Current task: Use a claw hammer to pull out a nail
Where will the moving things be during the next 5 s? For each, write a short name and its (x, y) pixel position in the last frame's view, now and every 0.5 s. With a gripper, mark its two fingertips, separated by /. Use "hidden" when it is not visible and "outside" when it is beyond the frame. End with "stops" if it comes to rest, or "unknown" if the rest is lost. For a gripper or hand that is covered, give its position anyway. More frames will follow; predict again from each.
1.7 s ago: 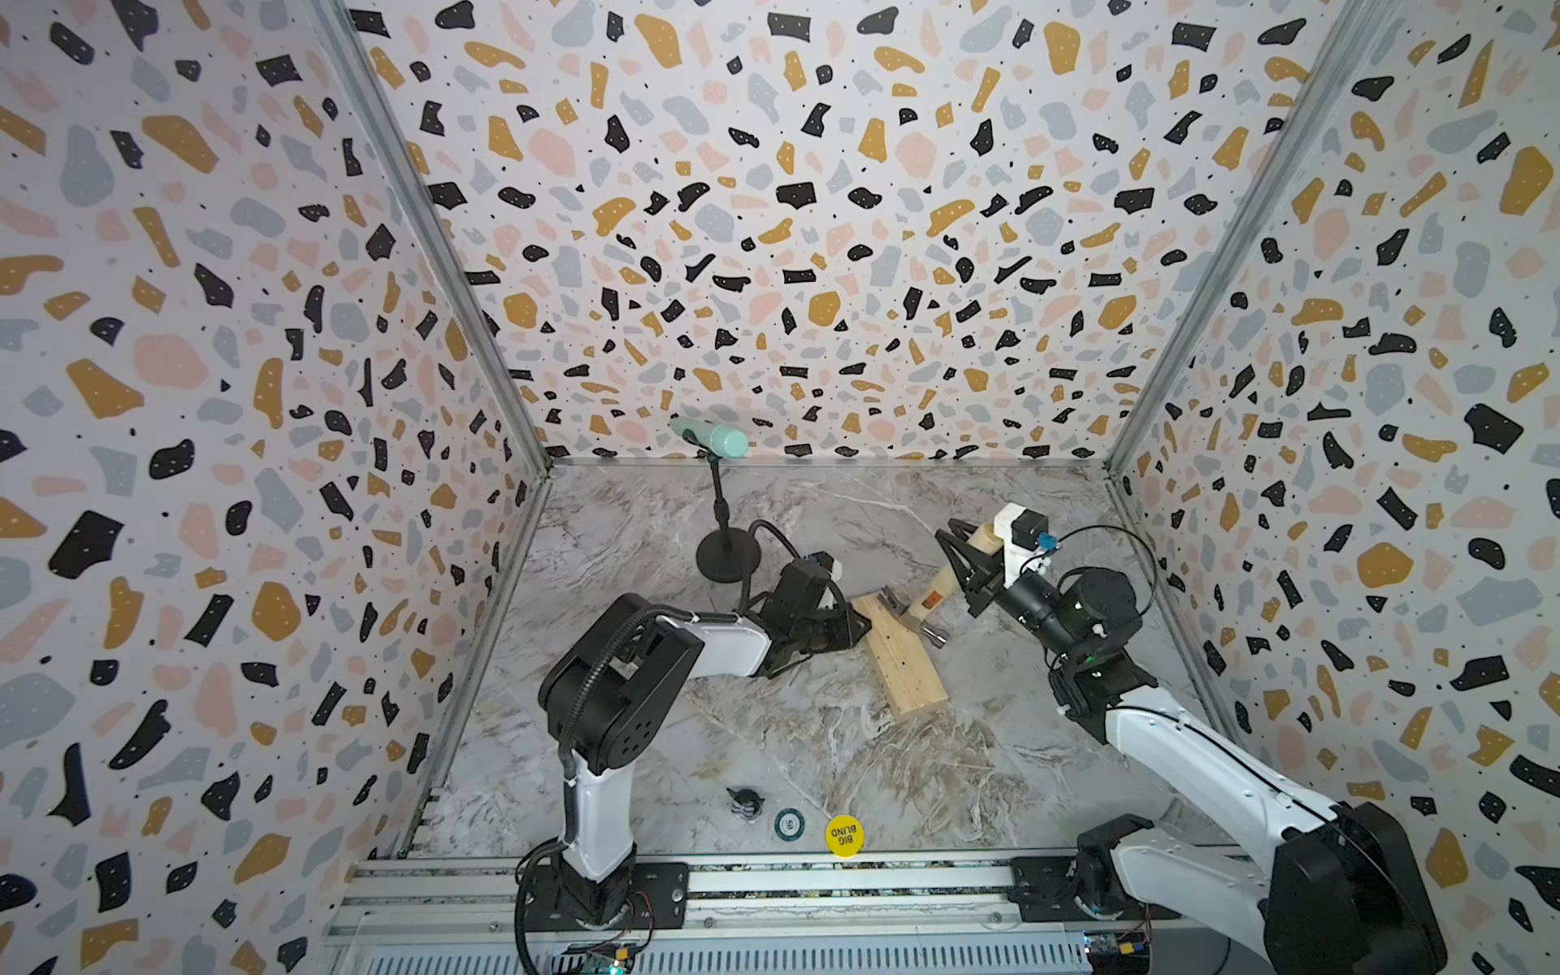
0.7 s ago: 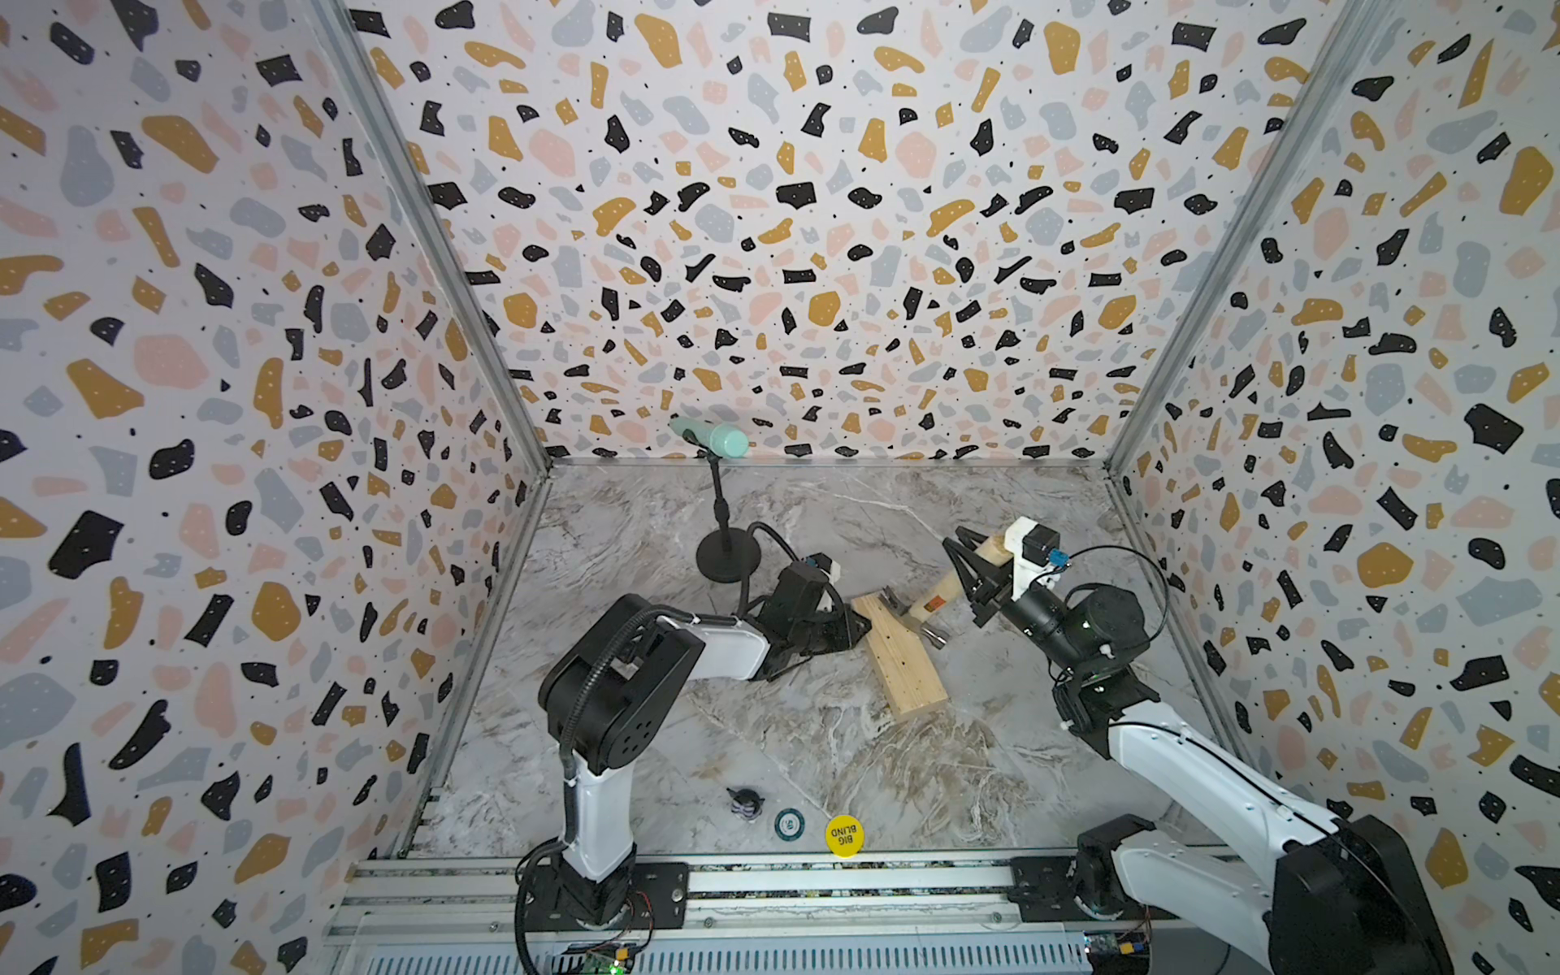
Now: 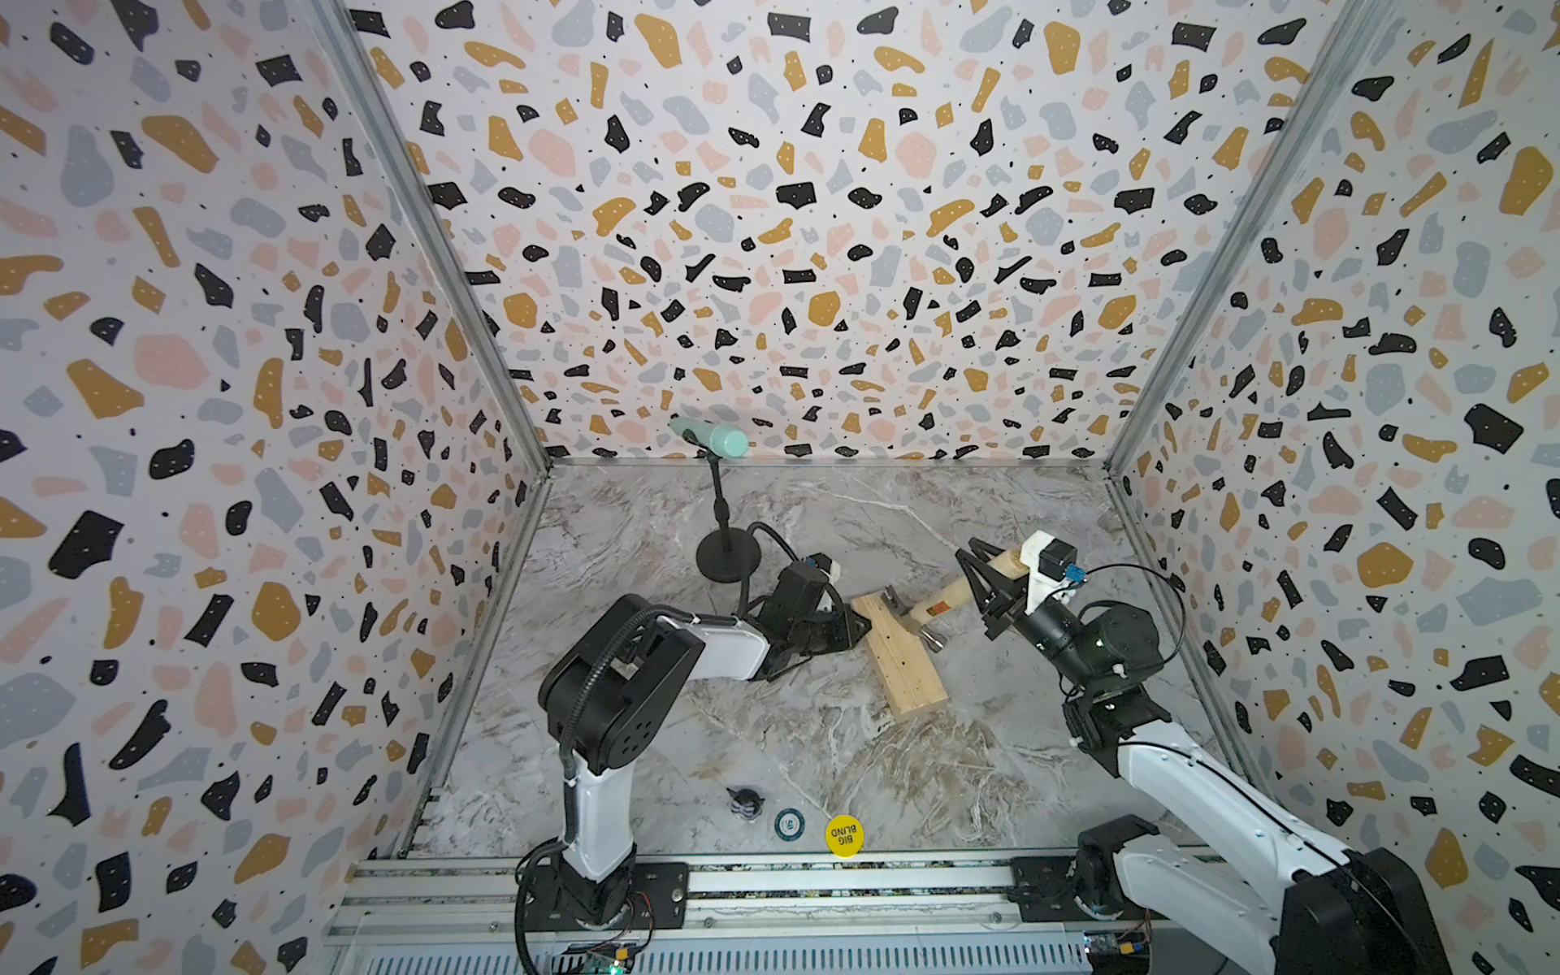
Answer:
claw hammer with wooden handle: (953, 600) (961, 606) (967, 609) (968, 614) (970, 615) (978, 603) (972, 595) (960, 588) (949, 581) (939, 580) (925, 577)
robot's left gripper: (861, 633)/(868, 631) (861, 633)/(868, 631) (861, 633)/(868, 632) (861, 633)/(868, 632) (861, 633)/(869, 632) (857, 637)/(869, 635) (844, 646)/(858, 646) (834, 628)/(850, 629) (816, 614)/(834, 618) (799, 617)/(816, 625) (786, 622)/(803, 631)
robot's right gripper: (955, 556)/(965, 547) (972, 567)/(983, 560) (977, 570)/(988, 562) (976, 564)/(987, 558) (975, 563)/(986, 557) (981, 547)/(993, 540) (975, 532)/(986, 525) (963, 523)/(973, 517) (949, 514)/(958, 508) (940, 510)/(948, 506) (920, 495)/(927, 493)

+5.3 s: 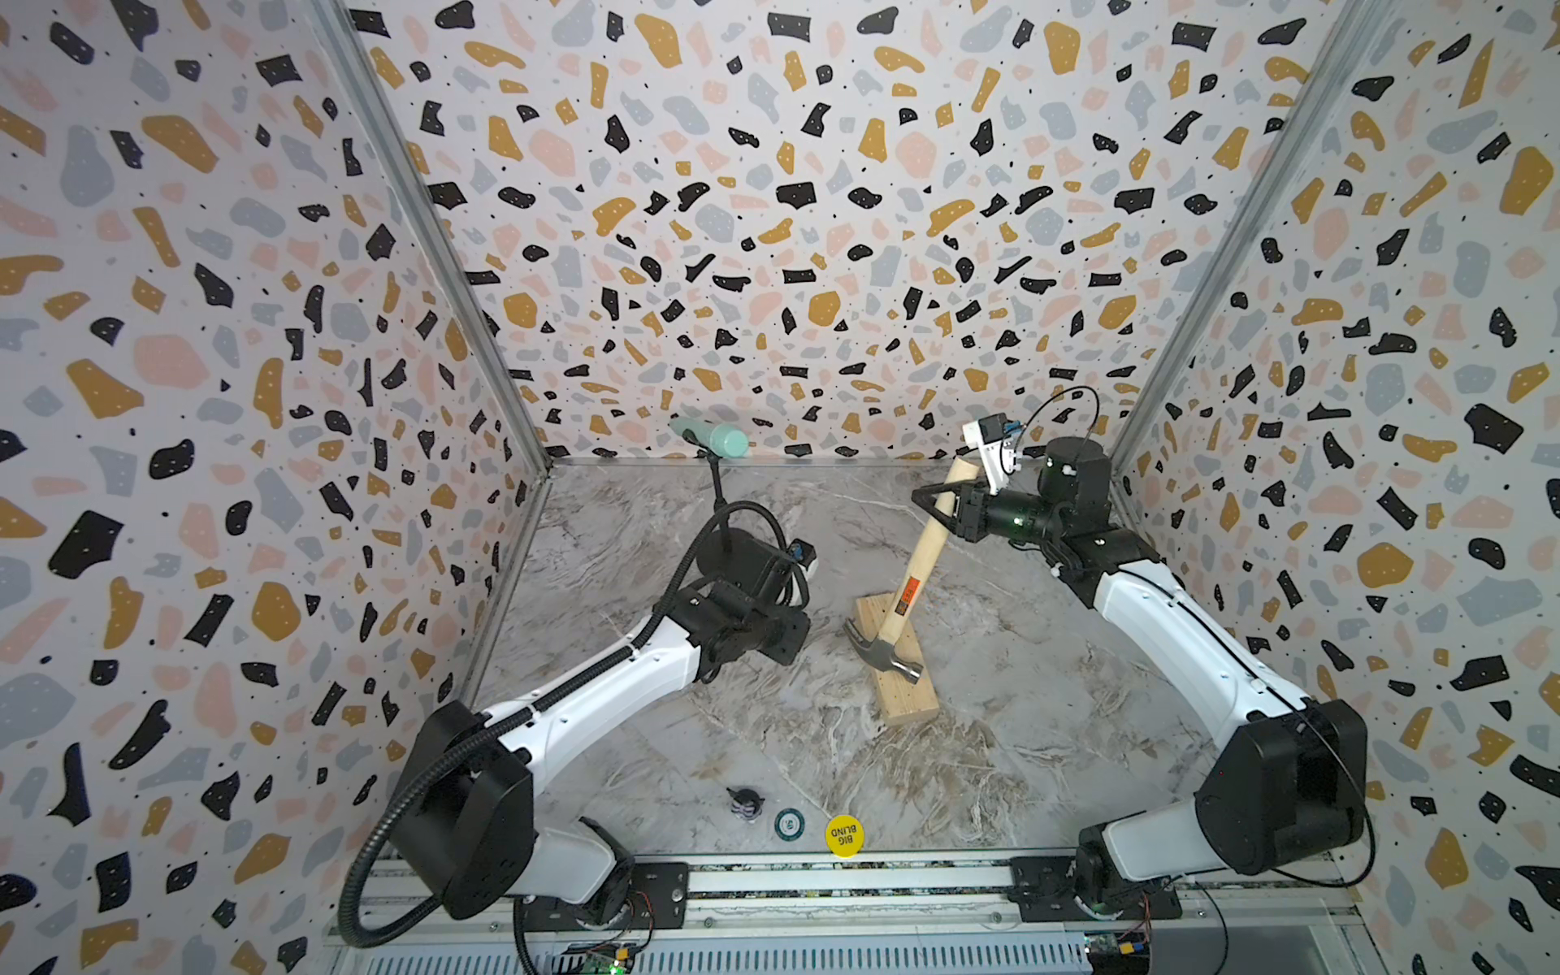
robot's left gripper: (787, 620)/(804, 630) (796, 624)/(813, 634) (805, 632)/(822, 643) (816, 647)/(832, 660) (816, 649)/(828, 658) (818, 650)/(827, 657) (820, 652)/(825, 656) (822, 653)/(825, 656) (822, 654)/(823, 654) (814, 647)/(815, 647) (792, 631)/(793, 631)

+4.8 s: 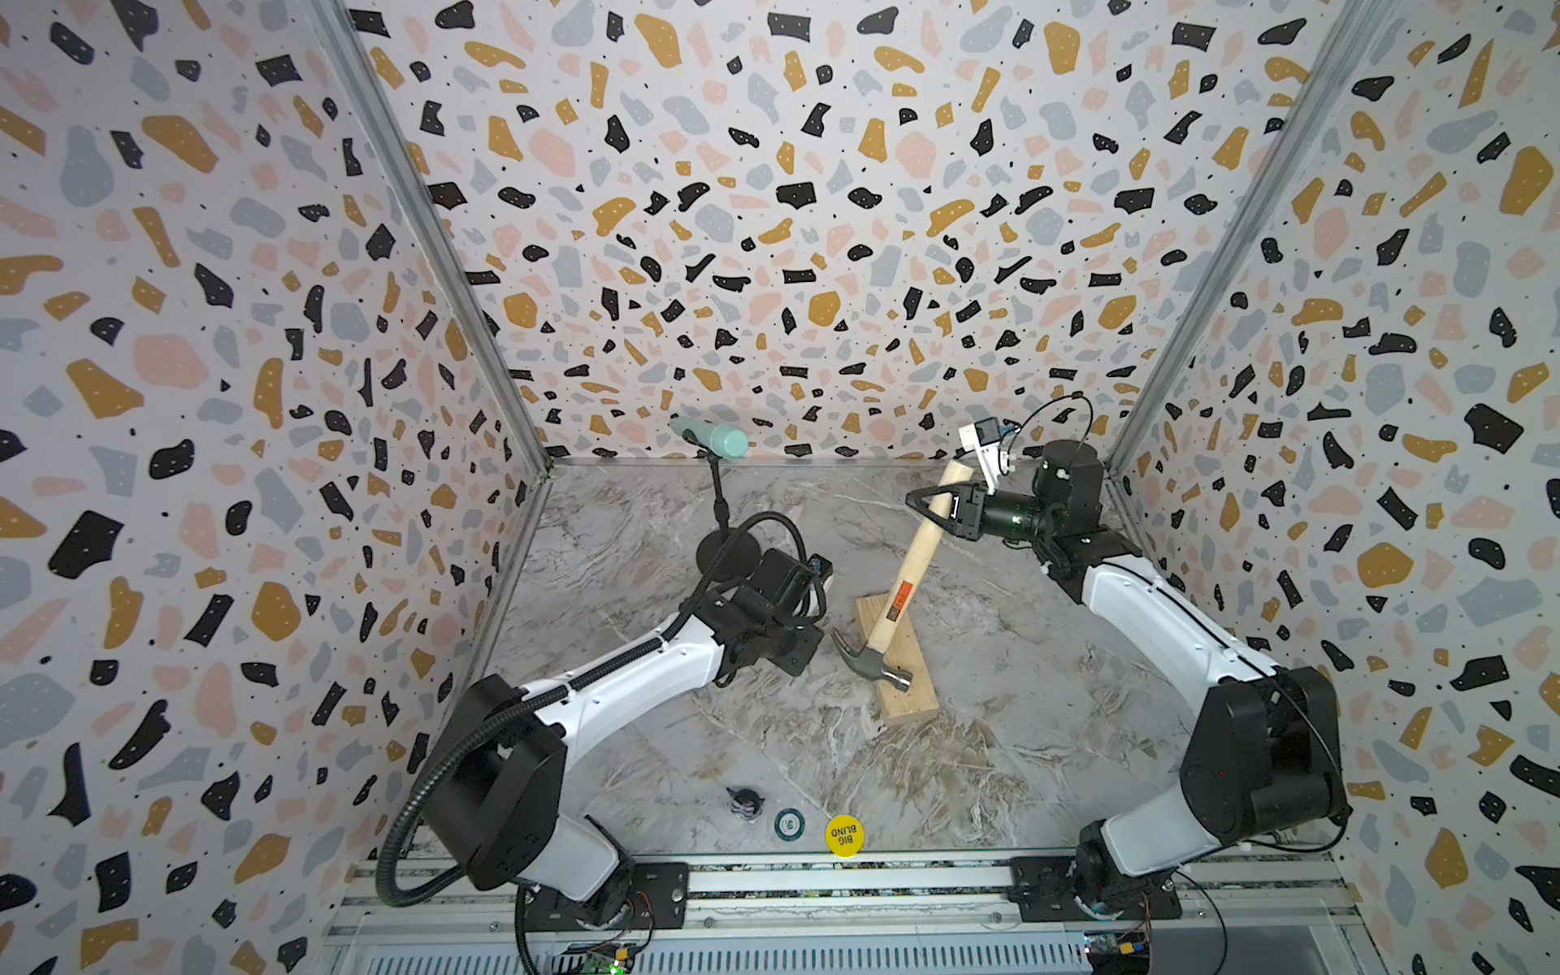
robot's left gripper: (801, 636)/(801, 637) (779, 629)/(780, 629) (772, 628)/(773, 628) (769, 650)/(769, 650) (767, 658)/(768, 659) (765, 669)/(766, 669) (764, 671)/(765, 671) (764, 671)/(765, 671) (763, 669)/(768, 670) (759, 668)/(769, 669) (757, 646)/(780, 649)

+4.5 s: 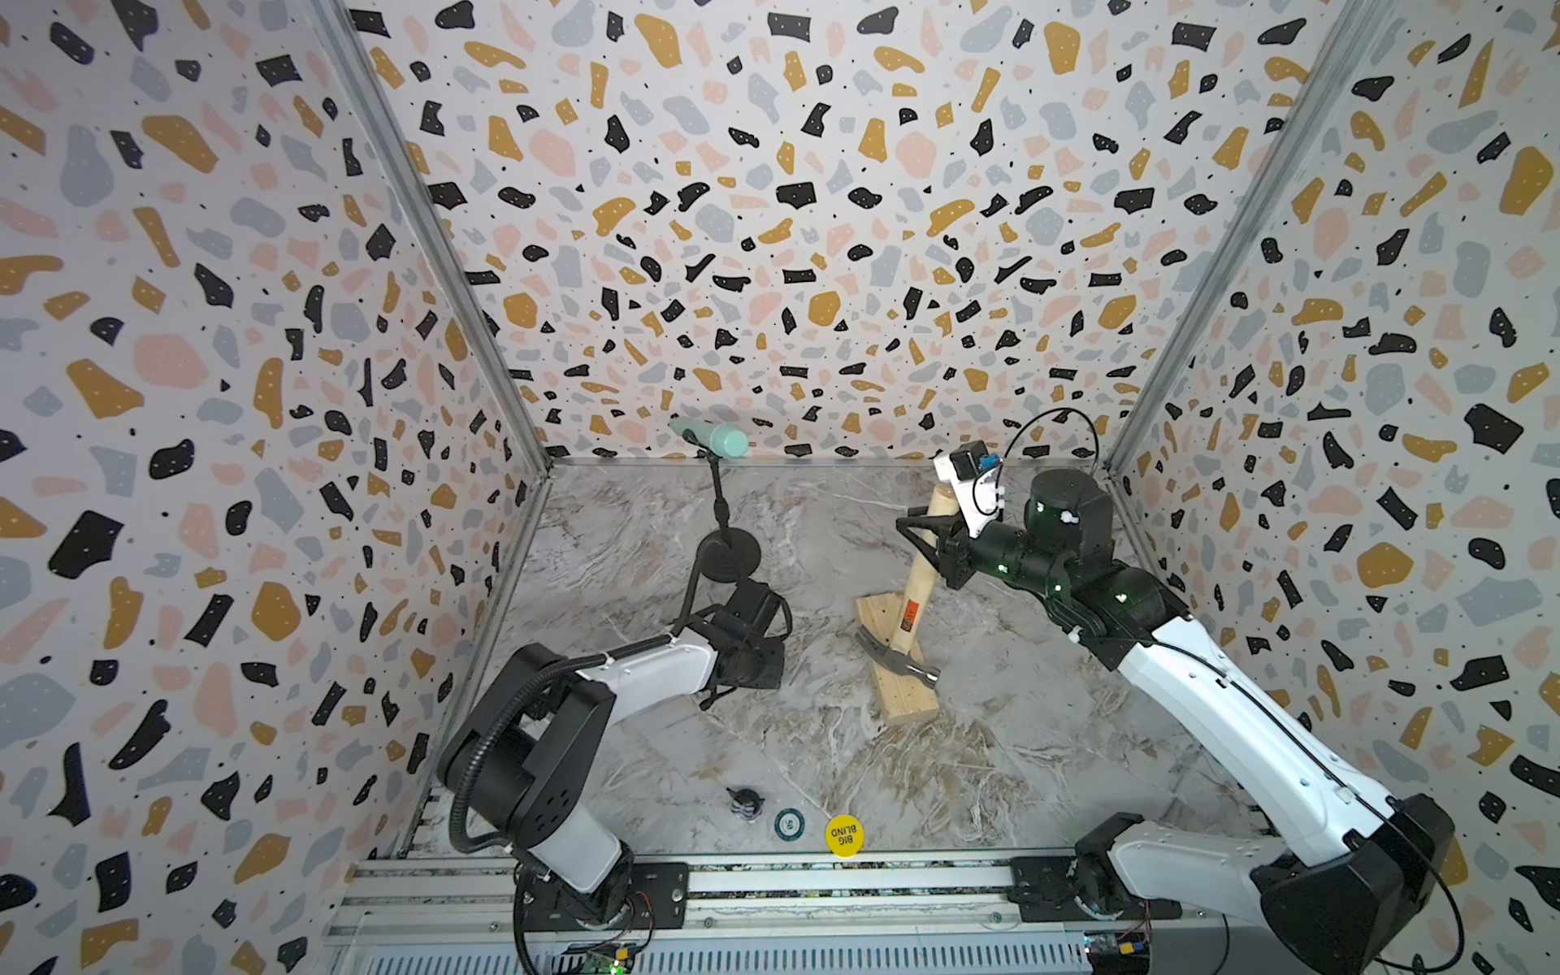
claw hammer with wooden handle: (914, 597) (912, 597) (909, 597) (907, 597) (898, 598) (890, 600) (885, 600) stops
robot's left gripper: (759, 668)/(769, 669) (757, 646)/(780, 649) (758, 620)/(786, 623) (763, 606)/(792, 611) (789, 615)/(818, 624) (817, 621)/(847, 636) (833, 630)/(863, 648) (843, 636)/(873, 653) stops
robot's right gripper: (897, 523)/(906, 515) (896, 524)/(906, 516) (892, 524)/(902, 516) (890, 519)/(899, 513) (882, 518)/(891, 513) (875, 522)/(883, 518) (870, 520)/(878, 516) (865, 520)/(873, 516) (863, 515)/(870, 511) stops

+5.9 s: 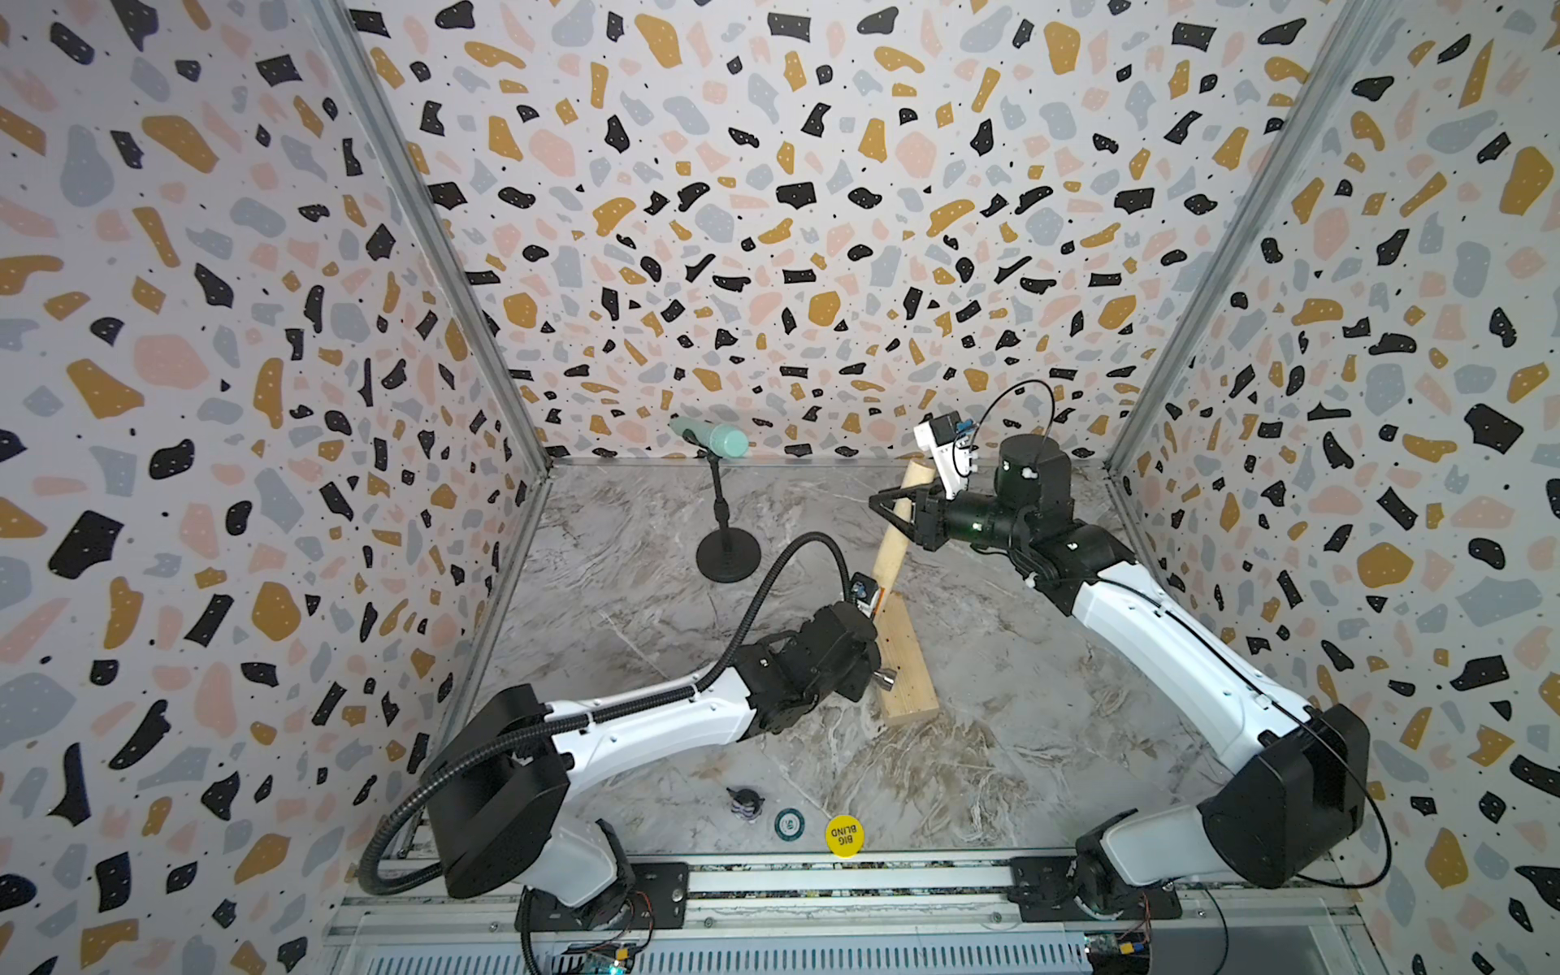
claw hammer with wooden handle: (882, 585) (880, 585) (877, 585) (875, 585) (875, 585) (873, 586) (860, 589) (832, 596) (791, 607) (763, 619) (754, 627)
robot's left gripper: (843, 634)/(869, 647) (840, 630)/(867, 643) (839, 627)/(865, 640) (842, 627)/(863, 638) (845, 630)/(861, 639) (844, 631)/(860, 639) (832, 636)/(848, 644) (800, 650)/(816, 657) (763, 659)/(780, 664) (740, 684)/(757, 687) (736, 692)/(752, 695)

